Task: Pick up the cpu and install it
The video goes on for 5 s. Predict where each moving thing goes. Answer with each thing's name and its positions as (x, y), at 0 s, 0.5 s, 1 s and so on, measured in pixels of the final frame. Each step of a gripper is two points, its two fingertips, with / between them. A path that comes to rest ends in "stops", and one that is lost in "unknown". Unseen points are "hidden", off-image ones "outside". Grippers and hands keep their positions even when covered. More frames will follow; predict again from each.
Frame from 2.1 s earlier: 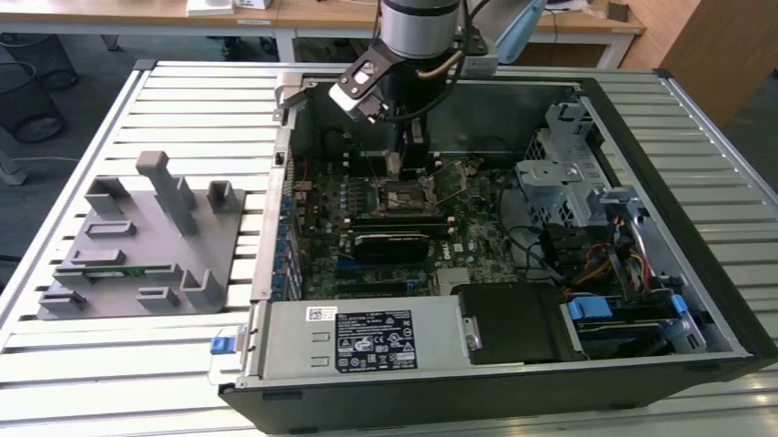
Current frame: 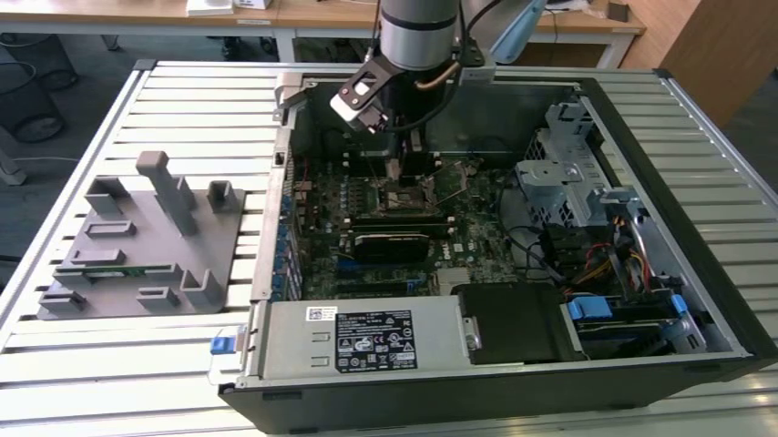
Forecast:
square silver CPU: (405, 169) (404, 170) (404, 171) (404, 172) (404, 175) (404, 177) (404, 179) (404, 182) (404, 185) stops
gripper: (405, 190)/(401, 168) (404, 191)/(401, 168) (404, 192)/(401, 169) (404, 193)/(400, 171) (404, 195)/(401, 173) (405, 197)/(401, 175) (404, 200)/(401, 178) (404, 203)/(400, 181) stops

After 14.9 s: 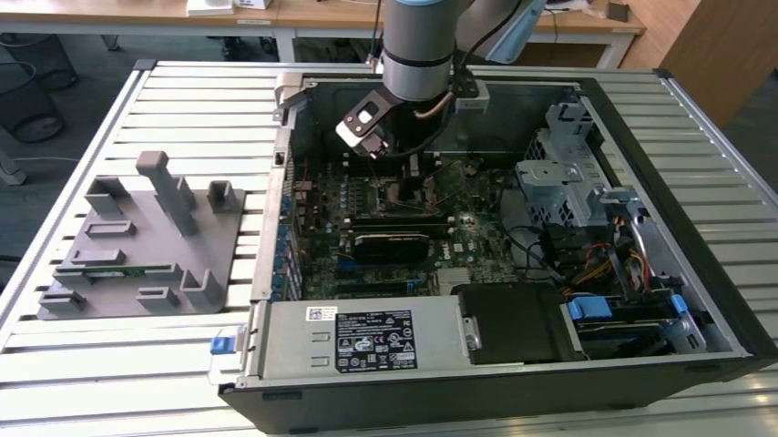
gripper: (404, 205)/(402, 189) (404, 199)/(403, 192) (403, 195)/(403, 195) (403, 194)/(403, 194) (403, 193)/(403, 193) (404, 192)/(404, 192) stops

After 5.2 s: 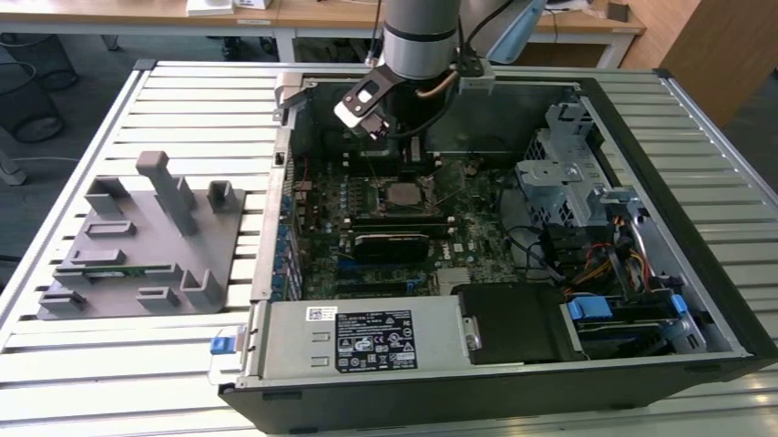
gripper: (404, 185)/(404, 184) (405, 180)/(405, 180) (405, 176)/(405, 176) (406, 173)/(406, 172) (406, 173)/(406, 173) (407, 176)/(407, 176) (409, 177)/(409, 177) (415, 177)/(415, 177) stops

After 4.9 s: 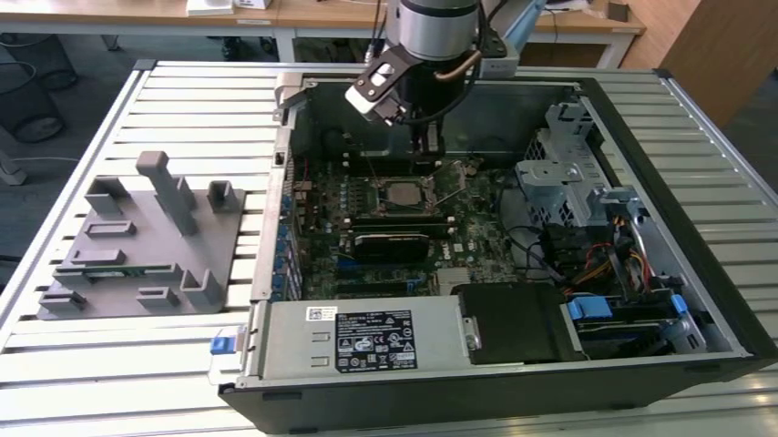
gripper: (418, 178)/(418, 178) (428, 178)/(428, 178) (437, 178)/(437, 178) (443, 178)/(443, 178) (448, 177)/(448, 177) (454, 176)/(454, 176) (459, 174)/(459, 174) (465, 174)/(465, 174) (470, 173)/(469, 173) stops

